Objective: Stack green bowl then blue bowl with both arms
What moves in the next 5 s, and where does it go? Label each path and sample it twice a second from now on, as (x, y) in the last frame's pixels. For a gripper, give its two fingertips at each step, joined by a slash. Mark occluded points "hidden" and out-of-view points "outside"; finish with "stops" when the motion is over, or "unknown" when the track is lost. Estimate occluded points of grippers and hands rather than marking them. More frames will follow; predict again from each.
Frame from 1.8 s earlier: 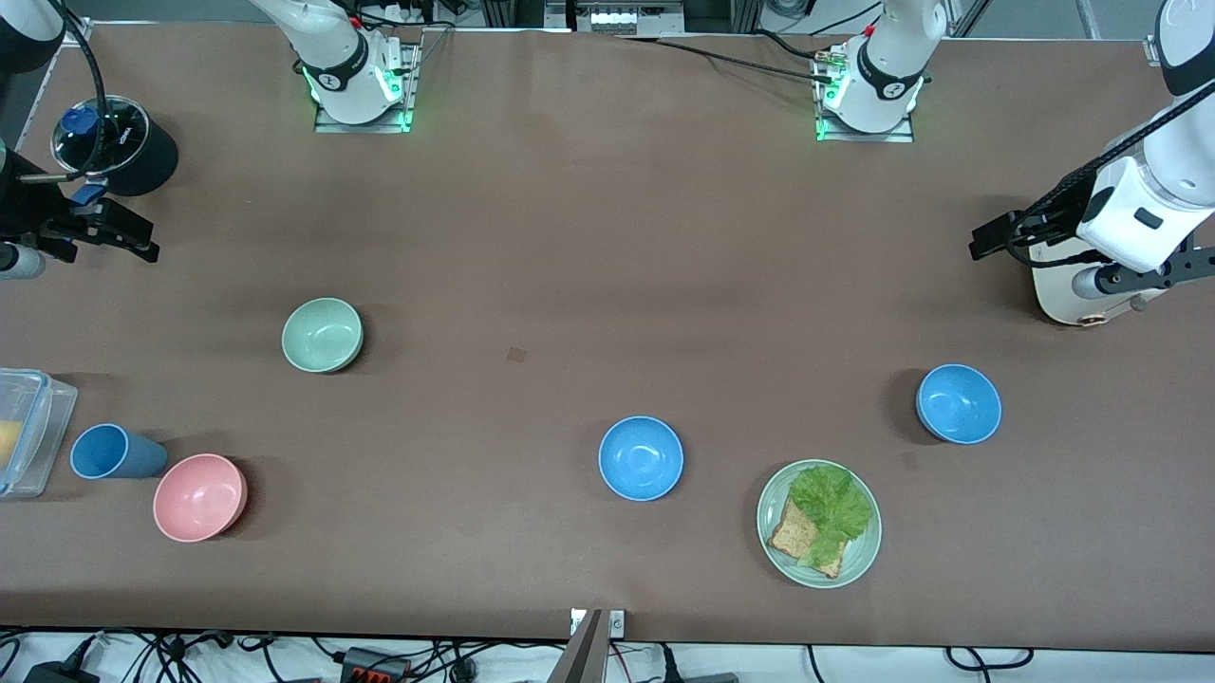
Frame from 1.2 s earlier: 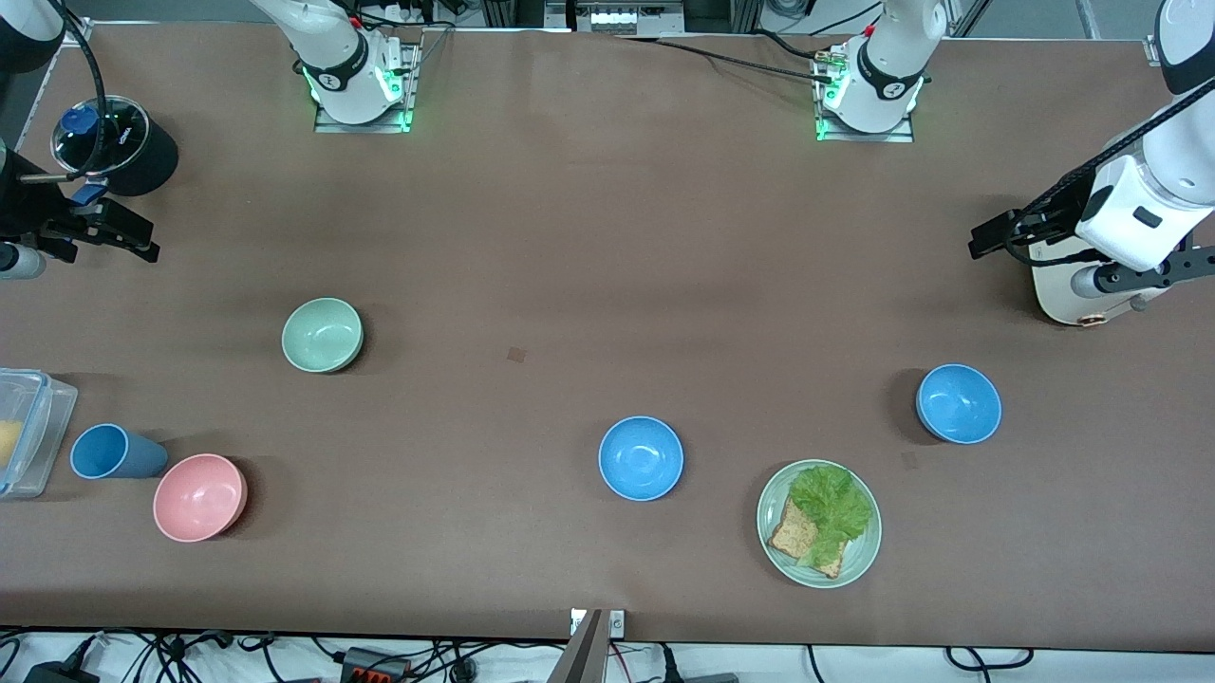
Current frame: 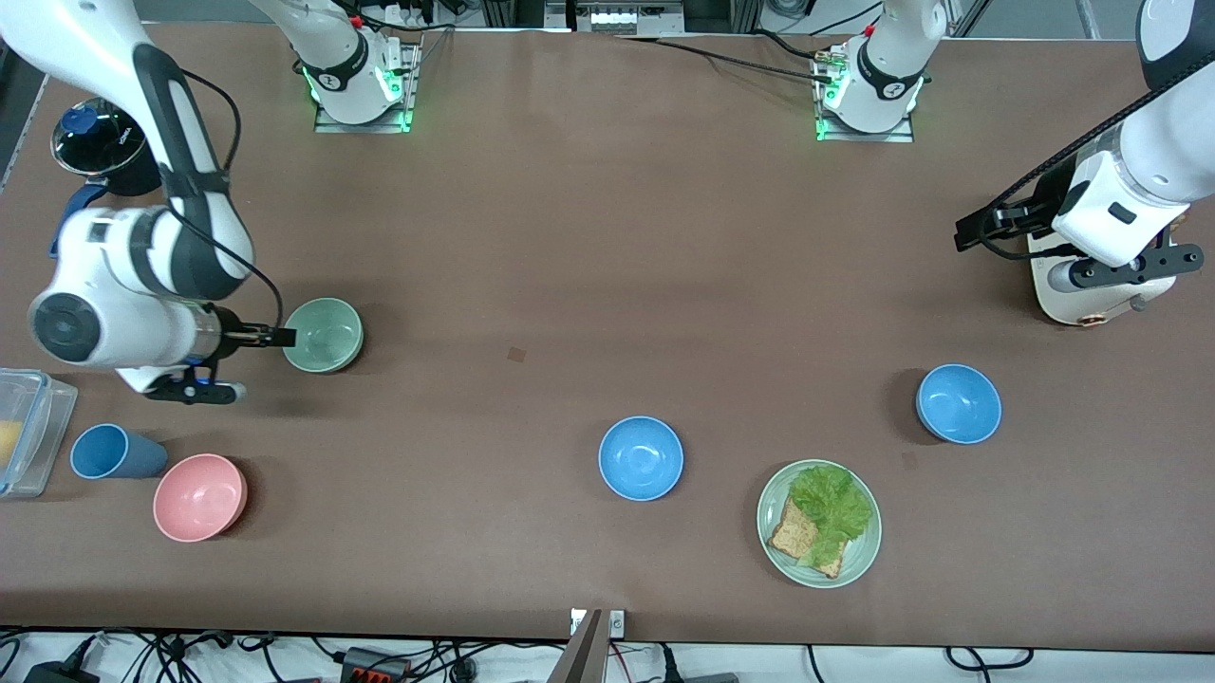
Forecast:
green bowl: (323, 336) (327, 336) (331, 336) (373, 334) (524, 310) (611, 293) (625, 292) stops
blue bowl: (959, 404) (959, 404) (959, 404) (959, 404) (959, 404) (959, 404) (959, 404) (959, 404) (943, 395) (919, 382) (895, 369)
robot's left gripper: (959, 245)/(1028, 234) (958, 244)/(1028, 234) (958, 244)/(1028, 234) (958, 244)/(1028, 234) (970, 249)/(1040, 237) (1003, 326)/(1066, 309) (998, 397)/(1053, 387) (974, 403)/(1024, 395) (974, 405)/(1002, 400) (986, 404)/(988, 403) (942, 370)/(945, 370)
robot's right gripper: (236, 333)/(289, 337) (266, 328)/(306, 332) (281, 327)/(299, 329) (316, 340)/(318, 340) (494, 299)/(496, 299) (577, 297)/(579, 297) (577, 301)/(599, 302) (440, 333)/(500, 345) (255, 349)/(318, 366) (185, 357)/(246, 372) (61, 331)/(132, 339)

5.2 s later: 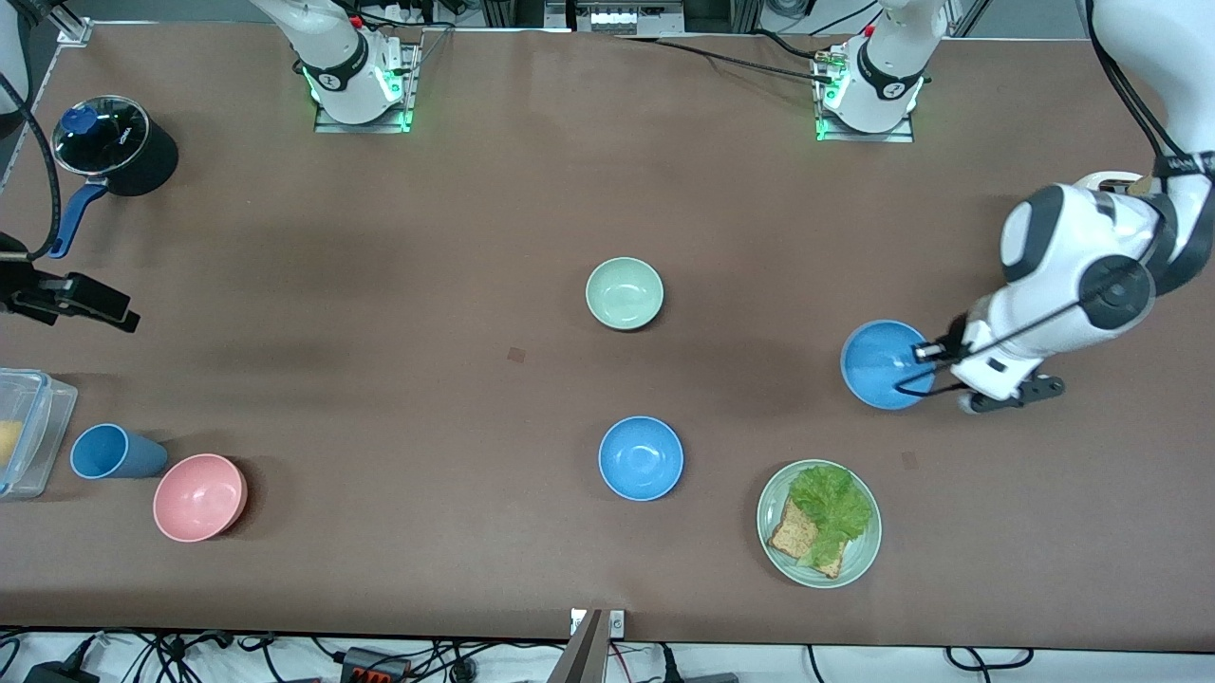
blue bowl: (887, 364) (789, 315) (703, 281) (639, 266) (621, 280) stops
robot's left gripper: (922, 356)/(924, 355) (822, 298)/(824, 298) (738, 270)/(741, 269) (678, 255)/(681, 254) (656, 266)/(658, 265) (660, 270)/(662, 269) (656, 267)/(661, 265) (658, 279)/(676, 270) (764, 314)/(787, 307) (903, 319)/(954, 318) (1033, 255)/(1107, 248)
robot's right gripper: (58, 317)/(132, 324) (72, 278)/(144, 285) (88, 250)/(159, 254) stops

